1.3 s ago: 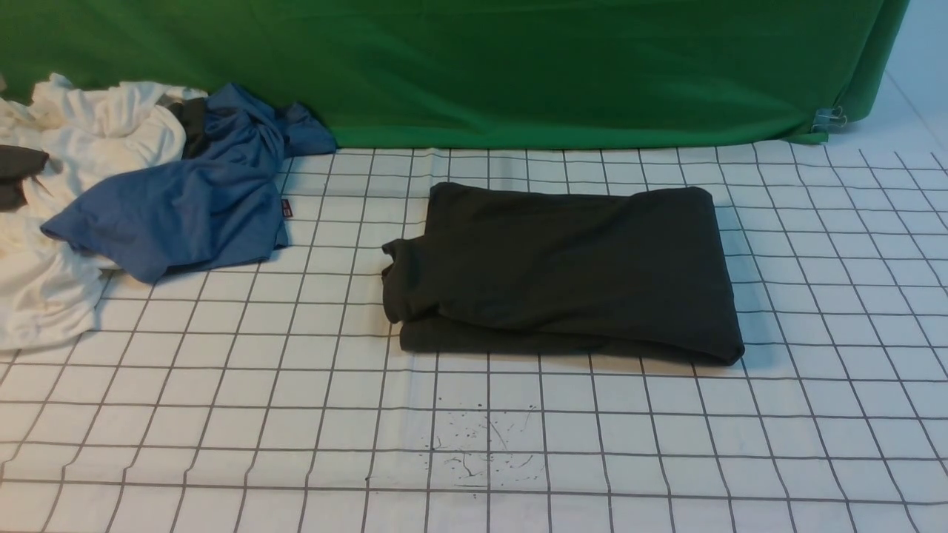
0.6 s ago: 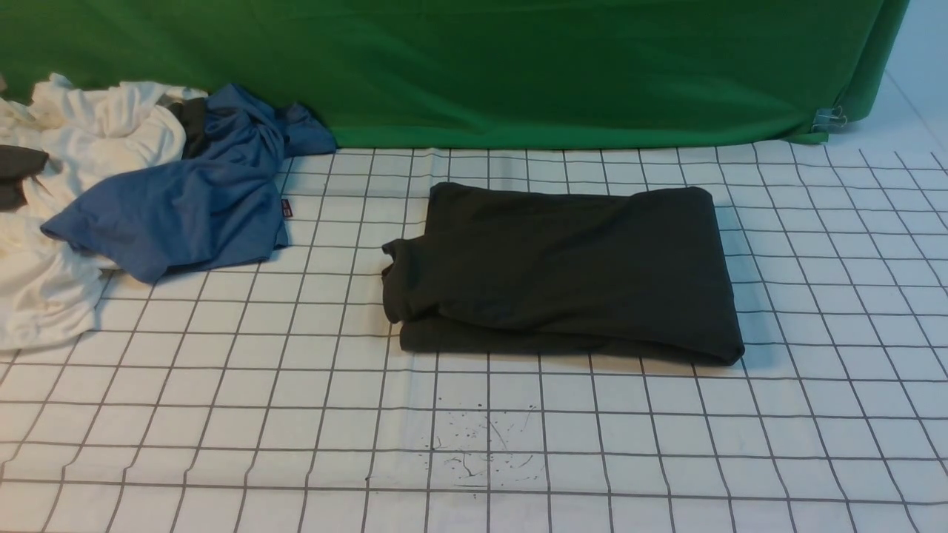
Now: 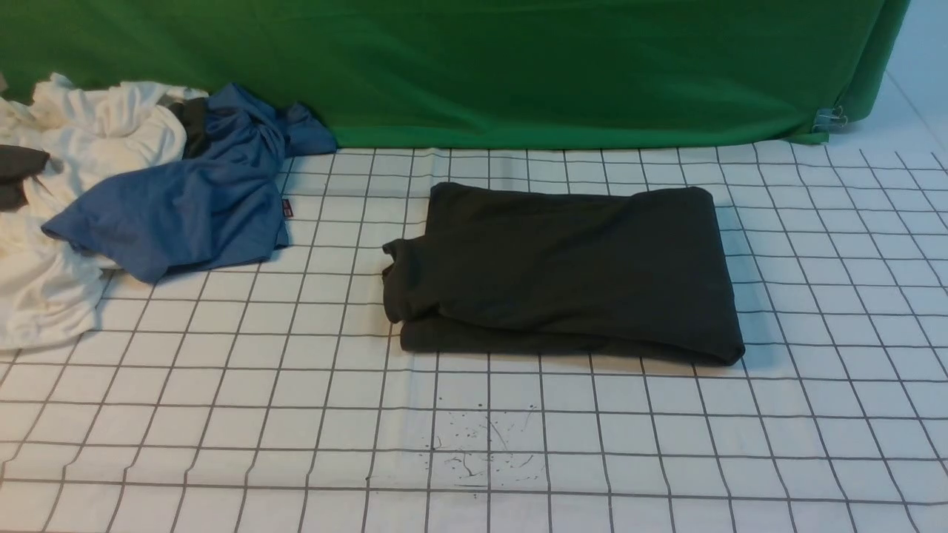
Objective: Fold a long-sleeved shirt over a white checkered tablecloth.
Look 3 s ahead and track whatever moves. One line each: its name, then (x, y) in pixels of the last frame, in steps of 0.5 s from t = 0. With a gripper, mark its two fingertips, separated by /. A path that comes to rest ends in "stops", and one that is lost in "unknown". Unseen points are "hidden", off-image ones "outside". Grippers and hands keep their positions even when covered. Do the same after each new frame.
robot's left gripper: outside outside (0, 496)/(0, 496) stops

